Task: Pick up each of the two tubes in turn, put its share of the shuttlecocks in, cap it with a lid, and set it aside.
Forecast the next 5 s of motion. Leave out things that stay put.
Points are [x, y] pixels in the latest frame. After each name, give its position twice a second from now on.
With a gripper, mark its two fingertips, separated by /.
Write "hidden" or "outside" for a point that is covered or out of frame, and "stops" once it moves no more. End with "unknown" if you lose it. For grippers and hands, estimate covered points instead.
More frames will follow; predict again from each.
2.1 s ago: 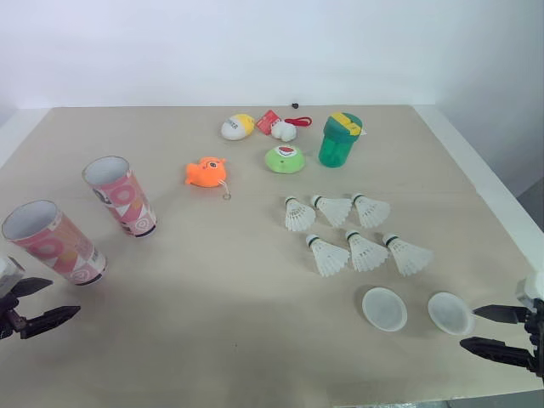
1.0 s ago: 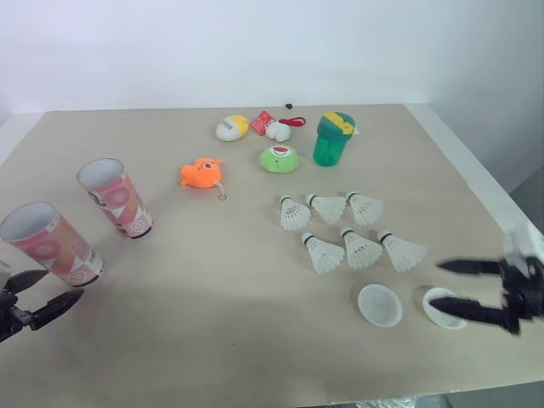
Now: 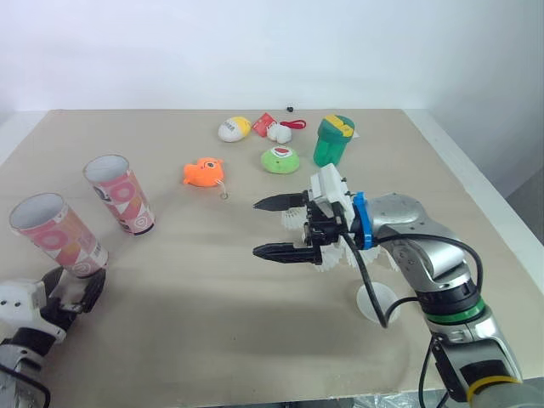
pink patterned tube: [59, 235] [59, 230] [61, 226] [89, 236] [123, 250] [146, 266] [149, 268] [148, 265] [168, 274] [174, 275] [181, 266]
pink patterned tube: [119, 195] [120, 195] [121, 195] [113, 197] [104, 200] [104, 202] [104, 204] [100, 204] [101, 202] [104, 201] [107, 200]
white shuttlecock: [324, 252] [324, 252] [324, 252] [322, 253] [319, 253] [316, 253] [316, 253] [315, 251] [312, 248] [298, 246] [239, 245]
left gripper: [63, 267]/[105, 269] [71, 244]/[113, 245] [74, 236]/[114, 236] [89, 248]/[120, 260] [107, 264]/[128, 290] [122, 278]/[137, 309] [125, 280]/[138, 311] [125, 277]/[140, 308] [144, 284]/[158, 315] [150, 284]/[163, 314] [156, 275]/[169, 306]
right gripper: [253, 206]/[252, 252] [250, 209]/[247, 252] [249, 213]/[246, 255] [276, 230]/[265, 269] [309, 252]/[289, 286] [320, 256]/[291, 280] [317, 250]/[285, 267] [316, 248]/[284, 258] [314, 251]/[290, 253] [308, 256]/[288, 252] [241, 250]/[237, 258]

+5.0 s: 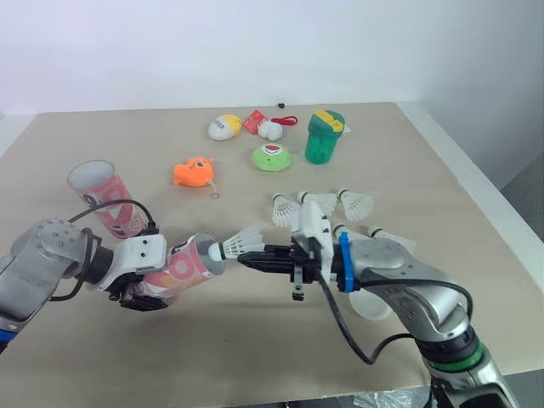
pink patterned tube: [181, 266] [182, 265] [183, 262] [188, 260] [192, 259] [195, 257] [198, 256] [200, 257] [203, 258] stops
white shuttlecock: [239, 245] [212, 249] hidden hidden hidden hidden hidden hidden hidden hidden hidden
white shuttlecock: [286, 211] [286, 211] [286, 211] [286, 210] [282, 211] [268, 219] [259, 224] hidden hidden hidden hidden
white shuttlecock: [353, 242] [353, 242] [353, 242] [352, 241] [350, 241] hidden hidden hidden [349, 242] [351, 239] [344, 235]
left gripper: [156, 275]/[169, 306] [156, 275]/[170, 305] [159, 272]/[173, 302] [165, 270]/[179, 301] [169, 270]/[184, 301] [173, 268]/[187, 299] [176, 267]/[189, 298] [178, 267]/[191, 299] [180, 268]/[193, 299] stops
right gripper: [241, 250]/[237, 258] [218, 235]/[208, 267] [276, 221]/[250, 241] [284, 208]/[259, 218] [280, 206]/[262, 210] [264, 222]/[255, 228] [270, 232]/[261, 242] [311, 233]/[289, 249] [344, 234]/[311, 253] [349, 237]/[313, 244] [338, 236]/[322, 236]

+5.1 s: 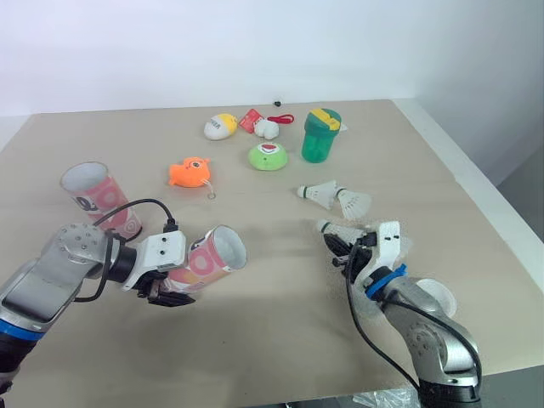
pink patterned tube: [205, 260] [206, 257] [207, 254] [207, 254] [208, 252] [217, 245] [249, 221] [254, 224] [249, 225] stops
white shuttlecock: [342, 234] [288, 234] [241, 236] [226, 242] hidden [232, 234] [256, 205] [255, 208] [250, 209] stops
white shuttlecock: [390, 245] hidden hidden [390, 245] [390, 245] [390, 244] [391, 243] [391, 240] [394, 234] [383, 241] [369, 245]
white round plastic lid: [368, 298] [369, 299] [371, 299] [371, 299] [371, 299] [371, 299] [370, 299] [369, 296] [363, 299] [302, 208] [263, 196]
left gripper: [182, 269]/[196, 301] [183, 267]/[196, 298] [184, 264]/[197, 296] [184, 264]/[198, 295] [186, 262]/[200, 292] [197, 257]/[212, 287] [238, 237]/[260, 262] [248, 234]/[278, 254] stops
right gripper: [335, 235]/[324, 235] [282, 240]/[275, 244] [241, 237]/[238, 245] [237, 215]/[237, 223] [219, 237]/[219, 243] [259, 224]/[261, 235] [347, 241]/[352, 272] [355, 256]/[359, 296] [350, 274]/[350, 286] [294, 180]/[292, 188] [252, 172]/[251, 179]

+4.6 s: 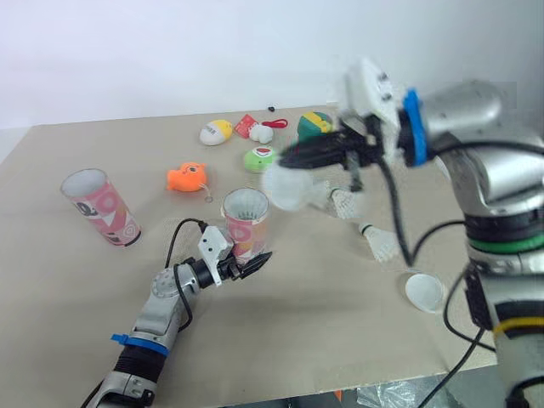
white shuttlecock: [380, 242] [366, 246] [347, 244] [345, 243] stops
white round plastic lid: [287, 185] [257, 199] [254, 200] [253, 201] [251, 202] [249, 203] [246, 204] [246, 207] [248, 205] [248, 208] [248, 212]
left gripper: [242, 233]/[272, 252] [245, 234]/[275, 253] [245, 234]/[275, 253] [245, 234]/[275, 253] [245, 234]/[275, 253] [244, 235]/[274, 254] [243, 235]/[273, 255] [243, 235]/[273, 256] [245, 235]/[275, 255] [245, 238]/[274, 259] [245, 241]/[274, 263]
right gripper: [280, 156]/[278, 164] [245, 176]/[245, 183] [242, 178]/[242, 184] [242, 180]/[242, 187] [241, 182]/[242, 189] [239, 184]/[239, 191] [235, 186]/[235, 193] [235, 190]/[235, 196] [224, 163]/[230, 197] [237, 153]/[239, 192] [249, 142]/[248, 186]

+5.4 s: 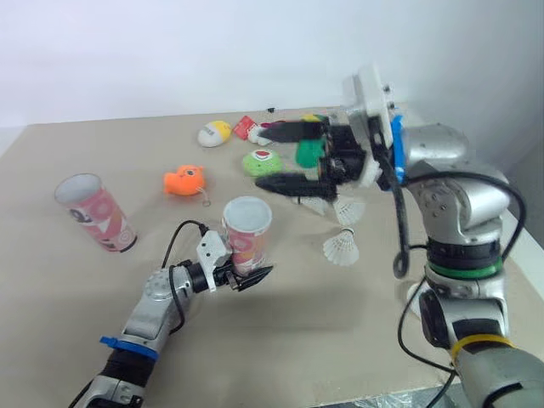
pink patterned tube: [247, 235] [229, 238] [242, 240] [242, 237] [344, 225] [446, 212] [489, 213] [488, 221] [488, 226] [482, 216] [474, 205]
pink patterned tube: [96, 212] [83, 216] [87, 212] [88, 209] [94, 208] [100, 206] [103, 206] [106, 204] [110, 203] stops
white shuttlecock: [342, 247] hidden [344, 247] [344, 246] [347, 246] [349, 246] [350, 246] stops
white round plastic lid: [247, 214] [228, 217] [242, 220] [242, 217] [355, 205] [468, 193] [515, 194] [516, 201] [517, 205] [511, 192] [500, 180]
left gripper: [245, 243]/[274, 266] [207, 250]/[220, 283] [225, 252]/[235, 293] [221, 248]/[230, 289] [253, 227]/[268, 266] [284, 206]/[305, 244] [298, 200]/[321, 238] [300, 204]/[321, 242] stops
right gripper: [258, 133]/[255, 182] [281, 225]/[268, 264] [252, 244]/[233, 277] [251, 244]/[230, 275] [338, 232]/[315, 254] [425, 220]/[401, 234] [461, 220]/[435, 231] [461, 227]/[434, 238] [460, 234]/[434, 245] [456, 226]/[430, 237] [450, 216]/[425, 228]

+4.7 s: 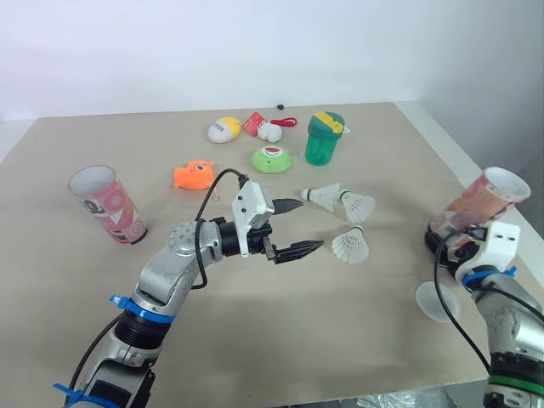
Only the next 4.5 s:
pink patterned tube: [479, 208] [472, 203] [475, 216] [478, 226] [483, 222] [480, 218] stops
pink patterned tube: [108, 205] [113, 202] [117, 201] [120, 201] [120, 202] [116, 203] [116, 201] [119, 199] [116, 194] [110, 192]
white shuttlecock: [351, 245] [355, 247] [357, 251] [358, 254] [360, 253] [358, 250] hidden hidden hidden [358, 248]
white round plastic lid: [507, 184] [496, 178] [501, 193] [506, 204] [512, 200] [509, 196] stops
left gripper: [303, 203]/[324, 242] [303, 202]/[323, 241] [303, 203]/[323, 242] [302, 204]/[322, 243] [288, 204]/[308, 240] [231, 208]/[258, 232] [140, 239]/[180, 243] [119, 228]/[159, 227] [117, 209]/[155, 208] [112, 206]/[150, 205]
right gripper: [453, 218]/[428, 230] [449, 215]/[423, 227] [455, 229]/[425, 244] [462, 248]/[427, 261] [455, 261]/[419, 265] [369, 197]/[342, 225] [269, 207]/[258, 247] [242, 204]/[232, 244] [241, 198]/[227, 235] [256, 201]/[238, 235]

